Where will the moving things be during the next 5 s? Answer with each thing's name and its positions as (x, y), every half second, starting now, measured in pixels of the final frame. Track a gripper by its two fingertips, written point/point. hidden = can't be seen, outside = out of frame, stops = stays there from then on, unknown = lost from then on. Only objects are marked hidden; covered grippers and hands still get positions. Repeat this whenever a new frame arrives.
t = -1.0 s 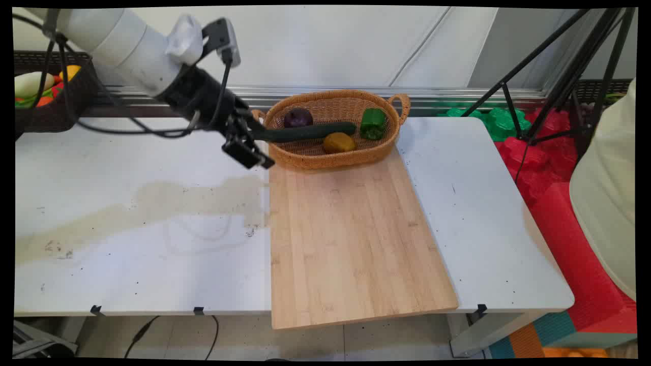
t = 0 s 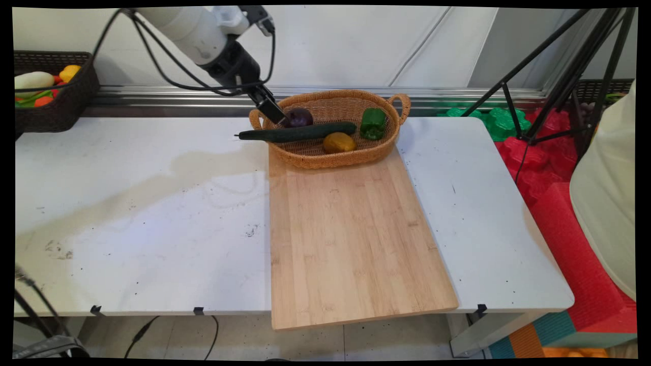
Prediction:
long dark green cucumber: (297, 132) (297, 132) (297, 132) (298, 126) (300, 109) (301, 115) (302, 129) (304, 151) (312, 171) (322, 187) (329, 194)
black robot gripper: (279, 122)/(285, 117) (287, 130)/(288, 120) (295, 139)/(292, 123) (300, 138)/(294, 120) (299, 120)/(292, 104) (297, 125)/(296, 110) (295, 140)/(301, 125) (298, 164)/(306, 150) (306, 184)/(313, 170) (315, 201)/(321, 187) (323, 209)/(327, 194)

